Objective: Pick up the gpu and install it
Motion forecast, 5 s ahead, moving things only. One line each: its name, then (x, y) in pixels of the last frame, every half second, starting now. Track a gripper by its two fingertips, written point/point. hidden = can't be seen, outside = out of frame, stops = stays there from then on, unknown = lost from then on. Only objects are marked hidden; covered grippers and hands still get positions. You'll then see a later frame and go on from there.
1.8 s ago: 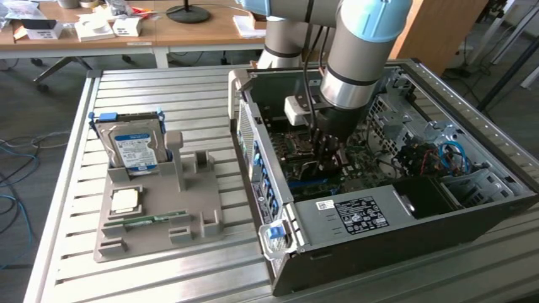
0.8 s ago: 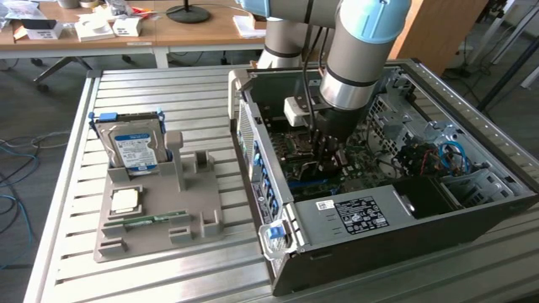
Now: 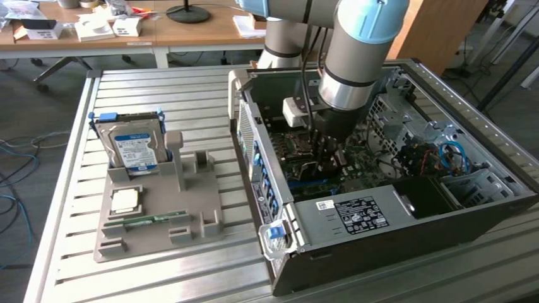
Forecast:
gripper: (315, 166)/(318, 172) (315, 166)/(318, 172) (315, 166)/(318, 172) (314, 163)/(319, 175) (314, 161)/(320, 173) (316, 154)/(322, 166) (319, 146)/(325, 158) (322, 138)/(328, 150) (324, 129)/(331, 141) (327, 119)/(335, 132) (328, 117)/(336, 129)

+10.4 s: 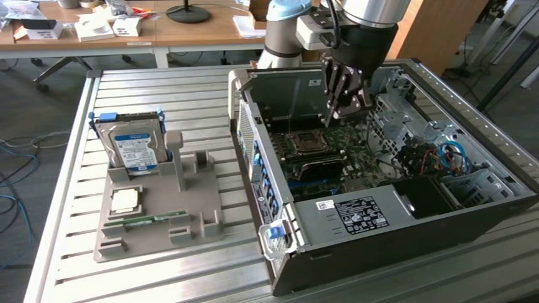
gripper: (331, 124)/(332, 124) (330, 128)/(330, 128) (329, 131)/(329, 132) (328, 135)/(328, 135) (326, 139)/(327, 139) (325, 142)/(325, 143) (324, 146)/(324, 146) (324, 146)/(324, 146) (321, 146)/(321, 146) (317, 145)/(318, 145) (315, 144)/(315, 144)

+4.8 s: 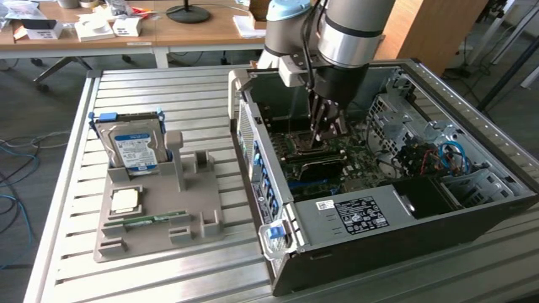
gripper: (316, 144)/(316, 144) (314, 146)/(314, 146) (314, 147)/(314, 147) (315, 149)/(315, 149) (315, 151)/(315, 151) (313, 155)/(313, 155) (313, 155)/(313, 155) stops

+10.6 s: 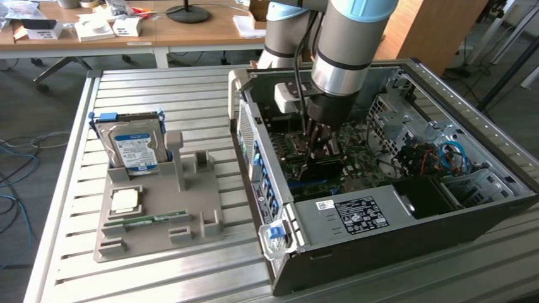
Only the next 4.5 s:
gripper: (311, 160)/(311, 160) (311, 161)/(311, 161) (310, 162)/(310, 162) (310, 162)/(310, 162) (310, 160)/(310, 160) (312, 156)/(312, 156) (313, 152)/(313, 152) (314, 147)/(314, 147) (316, 142)/(316, 142) (317, 138)/(317, 138)

